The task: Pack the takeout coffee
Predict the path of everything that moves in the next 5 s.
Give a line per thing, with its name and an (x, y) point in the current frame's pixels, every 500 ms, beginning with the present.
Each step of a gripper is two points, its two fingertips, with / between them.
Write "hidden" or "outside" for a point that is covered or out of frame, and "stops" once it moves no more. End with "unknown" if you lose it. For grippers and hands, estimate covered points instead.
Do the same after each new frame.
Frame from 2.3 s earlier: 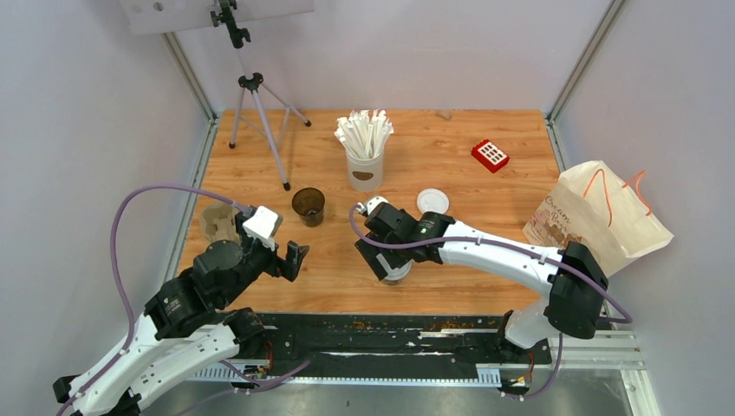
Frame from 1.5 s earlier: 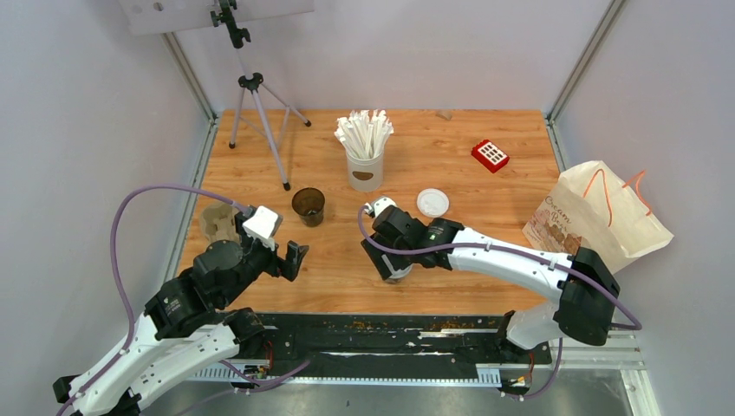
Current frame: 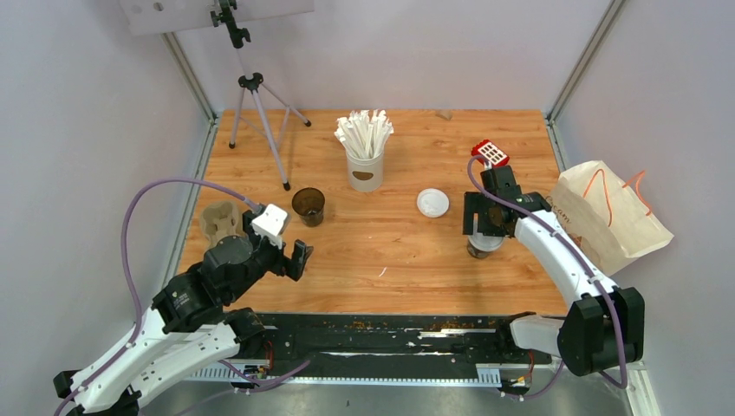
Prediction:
dark brown cup: (309, 207) (309, 207) (309, 207) (309, 207) (309, 207) (309, 207) (312, 210) (321, 221) (334, 237) (347, 252) (354, 260)
robot's left gripper: (281, 228)/(312, 246) (283, 229)/(314, 247) (274, 226)/(308, 241) (269, 215)/(305, 220) (270, 209)/(296, 203) (285, 202)/(299, 199) (301, 205)/(301, 205) (302, 230)/(302, 230) (320, 248)/(320, 248) (333, 246)/(336, 247) (337, 245)/(344, 246)
robot's right gripper: (469, 231)/(502, 233) (469, 220)/(506, 222) (452, 209)/(487, 209) (390, 222)/(418, 210) (390, 228)/(417, 213) (391, 224)/(418, 205) (392, 229)/(419, 210) (397, 216)/(422, 203) (420, 198)/(435, 195) (416, 202)/(425, 201) (416, 201)/(419, 201)

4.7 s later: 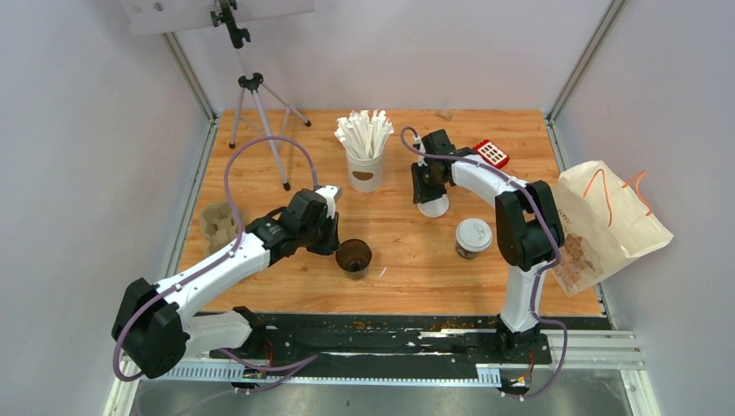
robot's left gripper: (336, 245)/(339, 246) (334, 245)/(344, 247) (323, 242)/(337, 245) (312, 239)/(329, 243) (308, 240)/(326, 245) stops

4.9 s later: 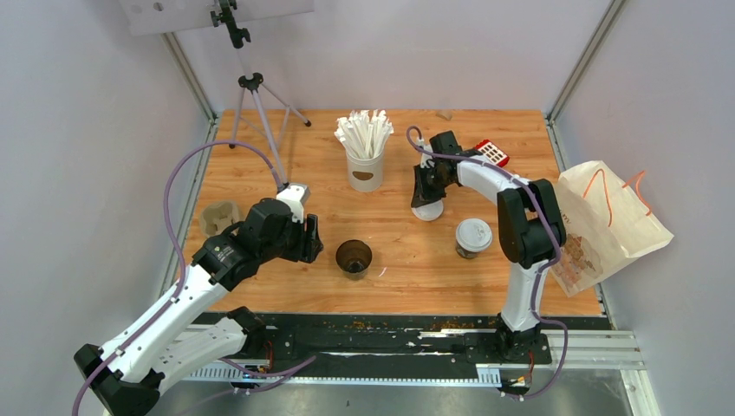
white plastic lid: (427, 207) (425, 207) (425, 206) (392, 218) (350, 233) (344, 227) (341, 222) (339, 220) (337, 220) (330, 235) (334, 244)
robot's left gripper: (303, 241)/(322, 246) (302, 239)/(324, 245) (291, 227)/(323, 236) (317, 219)/(337, 251) (332, 215)/(346, 255) (333, 210)/(349, 248) (331, 205)/(348, 242) (335, 209)/(349, 243) (325, 204)/(343, 232) (316, 220)/(338, 237) (314, 238)/(337, 251)
robot's right gripper: (413, 205)/(414, 205) (417, 199)/(418, 199) (421, 193)/(421, 193) (380, 213)/(380, 213) (348, 226)/(349, 226) (341, 222)/(342, 222) (340, 221)/(340, 220) (340, 222)/(340, 222) (347, 217)/(359, 217) (382, 204)/(410, 197) (398, 211)/(428, 201)

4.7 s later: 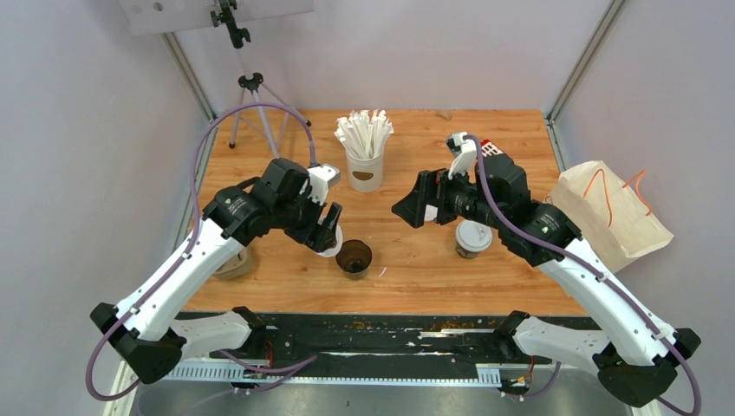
white plastic lid: (327, 241) (339, 246) (347, 250) (350, 254) (354, 256) stops
robot's left gripper: (311, 229)/(335, 243) (324, 238)/(347, 253) (340, 237)/(361, 254) (341, 241)/(361, 259) (346, 242)/(367, 262) (354, 219)/(378, 242) (297, 177)/(333, 194) (306, 228)/(330, 237) (323, 242)/(339, 247) (331, 247)/(341, 250) (333, 248)/(342, 251)
robot's right gripper: (393, 208)/(422, 199) (400, 216)/(430, 204) (410, 220)/(442, 204) (411, 220)/(442, 204) (410, 220)/(441, 205) (407, 225)/(437, 210) (391, 233)/(415, 224) (375, 239)/(394, 234) (370, 242)/(382, 238) (367, 248)/(373, 245) (367, 247)/(371, 245)

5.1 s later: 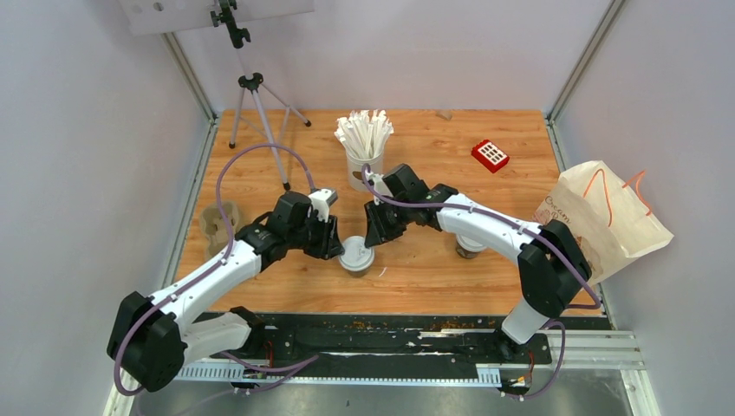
robot's left gripper: (334, 248)/(343, 251) (336, 250)/(345, 252) (327, 253)/(343, 254) (327, 243)/(341, 245) (328, 243)/(340, 245) (332, 244)/(341, 246) (335, 246)/(344, 247) (329, 254)/(342, 252) (317, 235)/(335, 235) (322, 243)/(337, 242) (327, 247)/(340, 247)

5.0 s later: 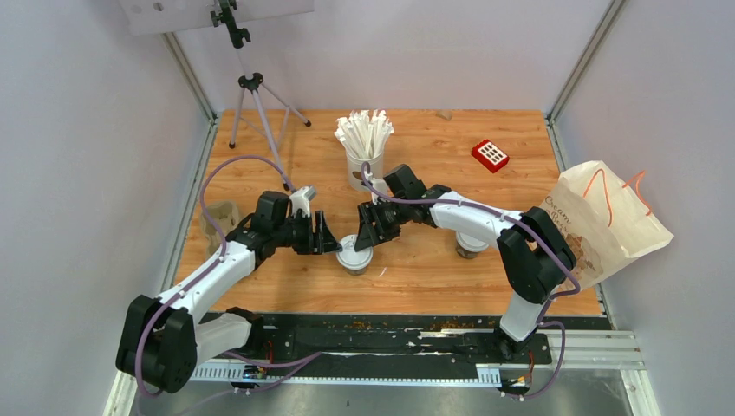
robot's left gripper: (327, 247)/(340, 247) (332, 248)/(342, 247) (336, 248)/(342, 247) (337, 250)/(342, 248) (335, 252)/(340, 249) (325, 254)/(337, 249) (324, 242)/(336, 241) (326, 242)/(335, 241) (306, 202)/(328, 203) (259, 210)/(292, 211) (251, 230)/(285, 228)
robot's right gripper: (356, 249)/(367, 245) (356, 249)/(366, 246) (356, 249)/(366, 246) (358, 248)/(366, 245) (357, 247)/(366, 244) (357, 241)/(368, 237) (359, 242)/(368, 239) (359, 244)/(366, 241) (352, 235)/(375, 226) (336, 243)/(365, 227) (334, 257)/(363, 238)

